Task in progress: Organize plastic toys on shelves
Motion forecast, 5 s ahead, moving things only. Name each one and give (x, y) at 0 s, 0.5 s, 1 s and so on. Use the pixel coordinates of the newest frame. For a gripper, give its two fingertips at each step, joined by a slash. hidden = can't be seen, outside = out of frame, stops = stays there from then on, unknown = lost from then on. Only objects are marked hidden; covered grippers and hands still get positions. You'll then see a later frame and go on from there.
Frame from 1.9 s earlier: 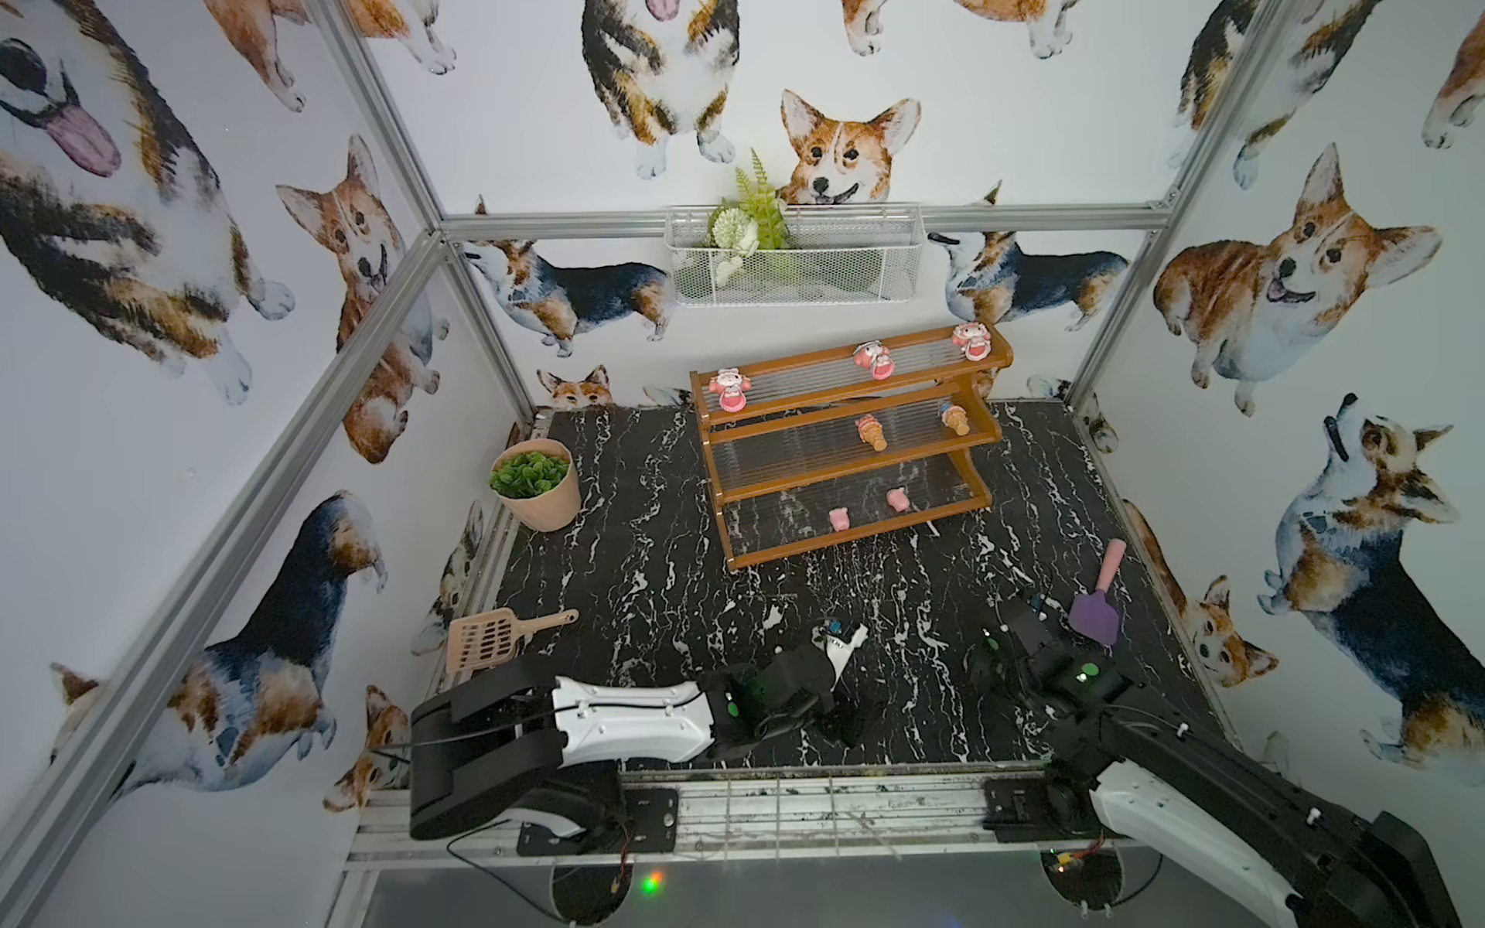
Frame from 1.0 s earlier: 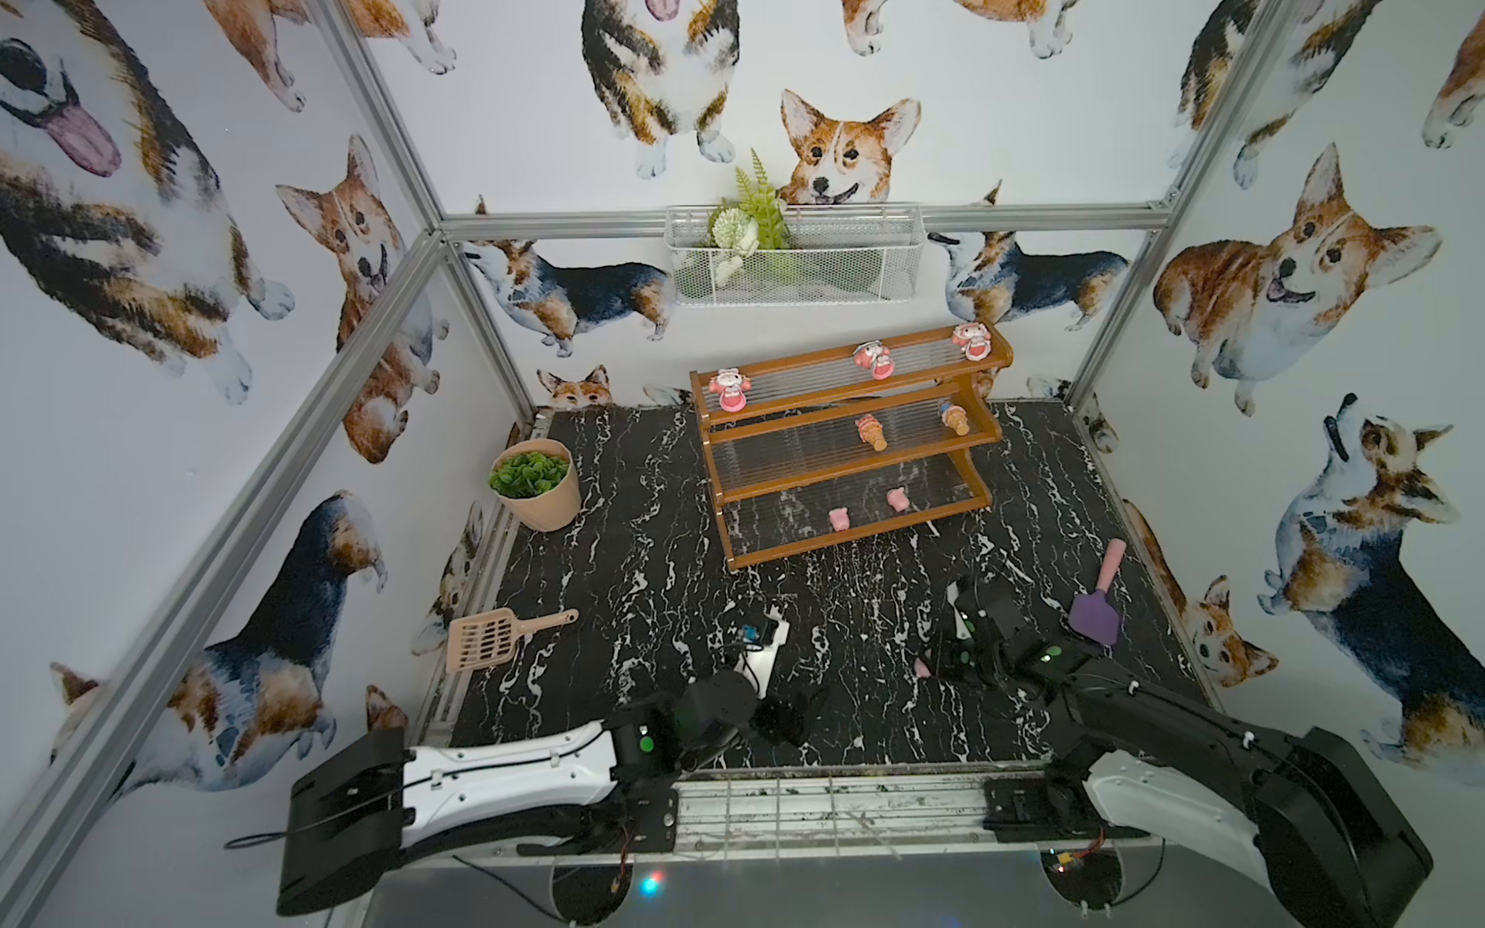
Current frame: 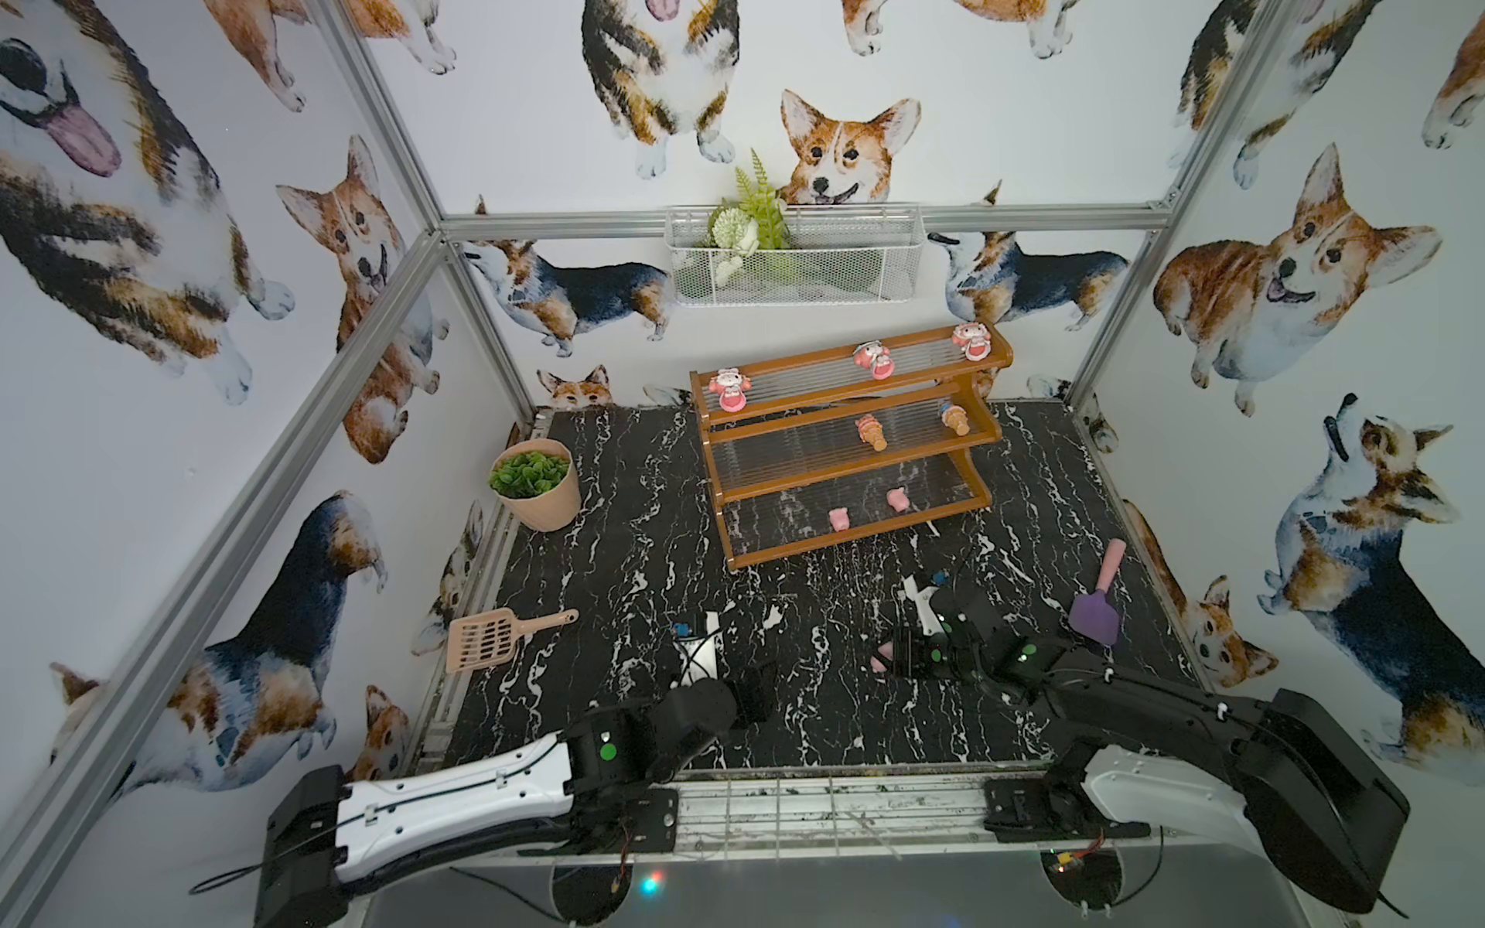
small pink pig toy: (882, 657) (882, 657) (882, 657) (882, 657) (882, 657) (882, 657) (882, 657) (882, 657) hidden hidden (854, 668)
left gripper: (782, 670)/(777, 705) (782, 669)/(779, 704) (799, 681)/(795, 717) (815, 703)/(805, 739) (825, 726)/(812, 759) (836, 749)/(822, 780) (850, 760)/(836, 787) (876, 720)/(863, 742) (891, 694)/(877, 713) (893, 673)/(881, 692) (859, 664)/(852, 684)
right gripper: (882, 670)/(882, 645) (888, 670)/(887, 645) (917, 666)/(917, 638) (936, 665)/(932, 638) (944, 670)/(937, 644) (954, 678)/(949, 650) (962, 682)/(959, 652) (959, 668)/(962, 640) stops

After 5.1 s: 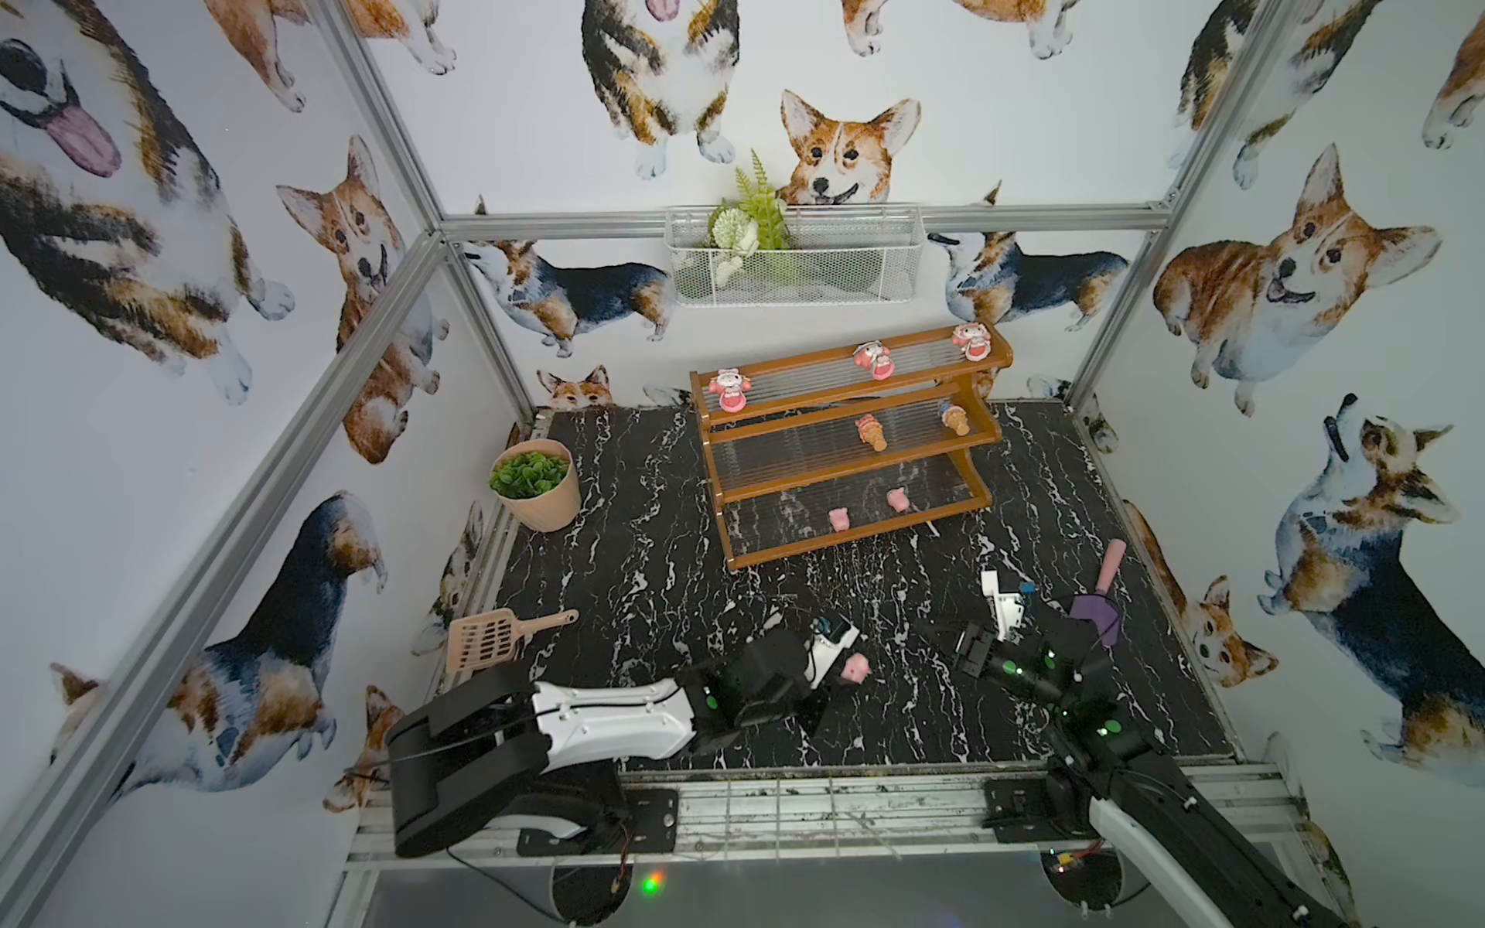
small pink pig toy: (854, 668) (851, 626) (849, 610) (849, 609) (850, 610) (854, 636) hidden (821, 643) stops
left gripper: (849, 661)/(845, 682) (849, 631)/(849, 645) (847, 610)/(851, 629) (845, 613)/(850, 632) (836, 615)/(843, 637) (748, 617)/(751, 651) (742, 627)/(745, 662) (761, 641)/(759, 672) (816, 668)/(810, 695) (877, 697)/(866, 720) (906, 706)/(892, 727)
right gripper: (956, 661)/(958, 633) (870, 638)/(877, 615) (870, 624)/(872, 606) (860, 620)/(865, 603) (852, 619)/(858, 603) (856, 650)/(856, 627) (826, 658)/(820, 633) (827, 657)/(822, 631) (863, 649)/(860, 623) (902, 640)/(901, 613) (924, 636)/(924, 608)

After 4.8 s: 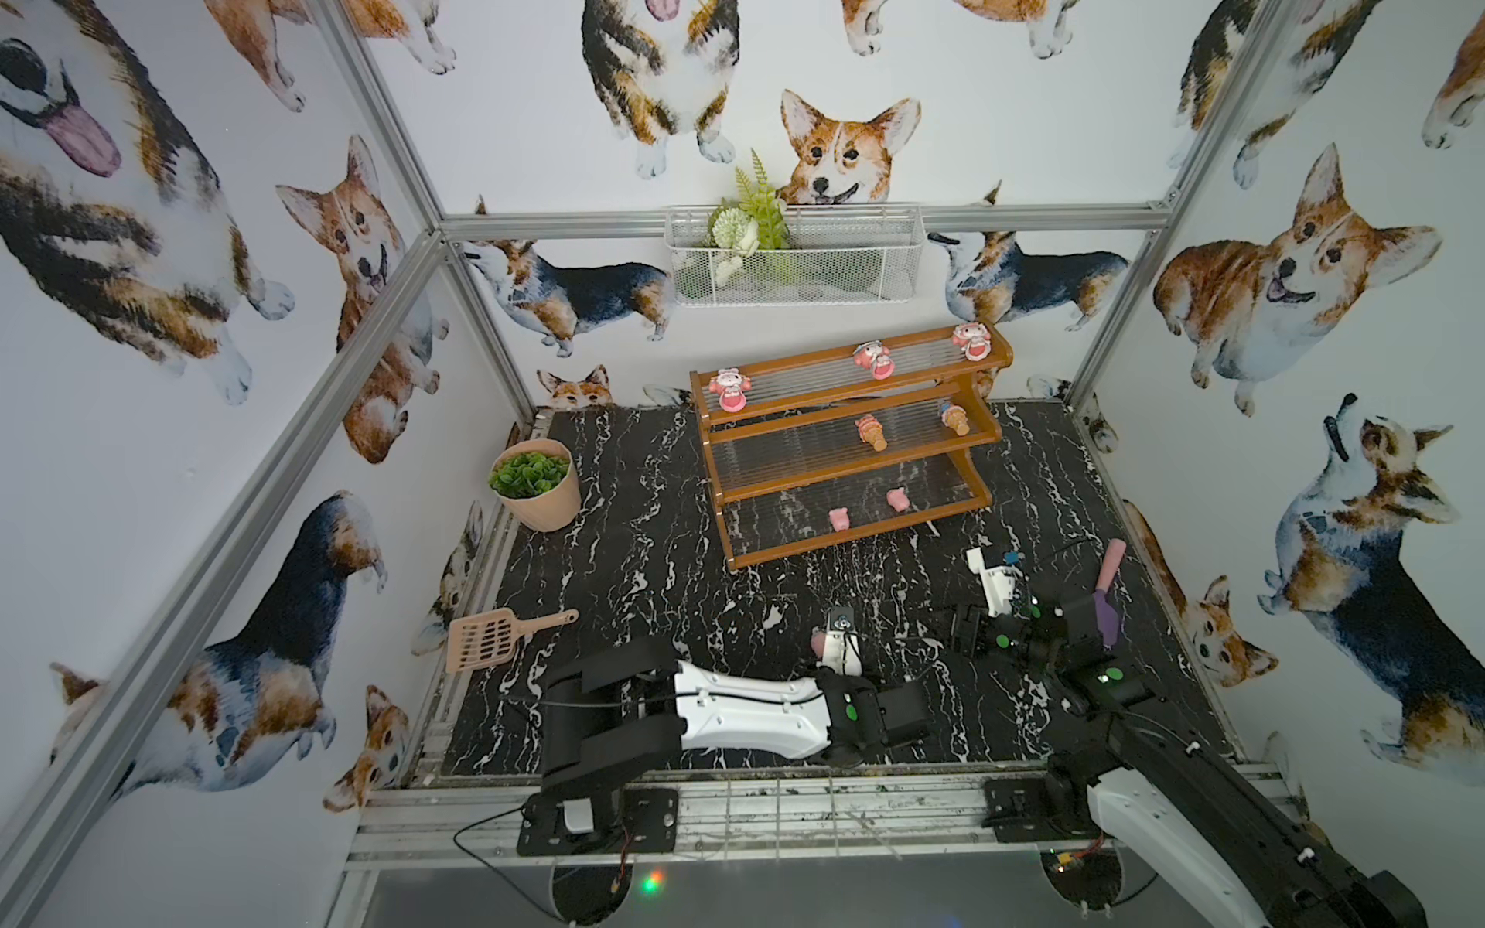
small pink pig toy: (821, 643) (819, 639) (817, 636) hidden hidden hidden hidden hidden hidden (756, 531) (756, 531)
left gripper: (910, 712)/(896, 733) (903, 699)/(888, 719) (896, 687)/(879, 705) (881, 662)/(868, 679) (857, 622)/(851, 638) (817, 560)/(827, 572) (801, 540)/(813, 551) (791, 531)/(805, 543) (784, 558)/(791, 578) (773, 603)/(768, 636) (702, 583)/(707, 611)
right gripper: (924, 636)/(924, 608) (925, 636)/(925, 608) (926, 636)/(926, 608) (926, 636)/(926, 608) (926, 636)/(926, 608) (926, 636)/(926, 608) (926, 636)/(926, 608) (926, 636)/(926, 608) (930, 635)/(931, 606) (937, 633)/(940, 603) (978, 606)/(986, 578)

